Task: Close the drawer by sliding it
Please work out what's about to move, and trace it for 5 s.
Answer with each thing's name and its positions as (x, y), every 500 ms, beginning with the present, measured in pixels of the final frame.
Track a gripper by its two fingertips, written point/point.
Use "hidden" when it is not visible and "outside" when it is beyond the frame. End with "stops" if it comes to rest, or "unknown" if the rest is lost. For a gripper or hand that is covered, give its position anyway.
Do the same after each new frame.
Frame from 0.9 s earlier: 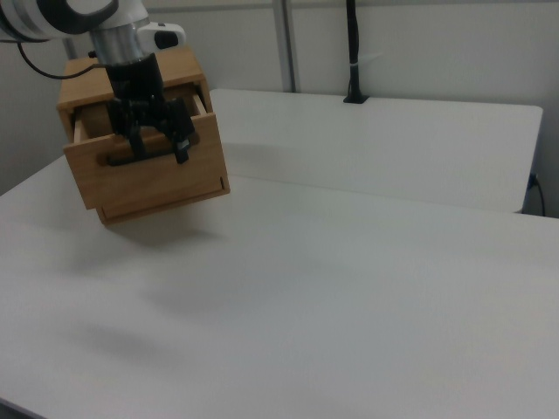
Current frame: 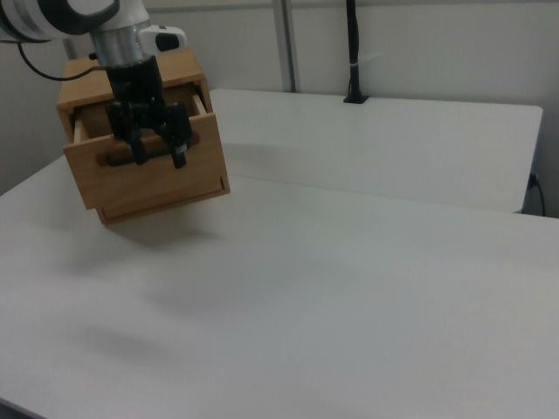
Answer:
wooden drawer with black handle: (143, 147) (143, 147) (143, 145) (143, 143) (142, 141) (142, 134) (141, 127) stops
gripper: (182, 166)/(146, 163) (164, 173)/(162, 173) (169, 184)/(168, 184) (166, 189)/(166, 189) (162, 178)/(161, 178) (164, 153)/(163, 153) (156, 134)/(156, 134) (157, 127)/(157, 127) (166, 132)/(166, 132) (186, 162)/(185, 162) (173, 167)/(173, 167)

